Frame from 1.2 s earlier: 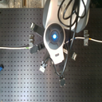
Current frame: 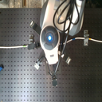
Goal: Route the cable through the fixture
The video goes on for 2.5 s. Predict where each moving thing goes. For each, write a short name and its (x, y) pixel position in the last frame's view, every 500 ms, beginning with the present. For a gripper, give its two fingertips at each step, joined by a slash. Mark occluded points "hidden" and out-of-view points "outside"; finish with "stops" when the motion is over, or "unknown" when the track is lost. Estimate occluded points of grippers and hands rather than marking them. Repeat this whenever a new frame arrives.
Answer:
white cable with colored bands: (51, 45) (51, 47) (51, 48) (51, 48) (51, 47) (50, 46)
robot's right gripper: (51, 45)/(51, 44) (51, 46)/(51, 45) (51, 47)/(51, 46) (53, 47)/(53, 46) (52, 45)/(52, 44) (50, 45)/(50, 44)

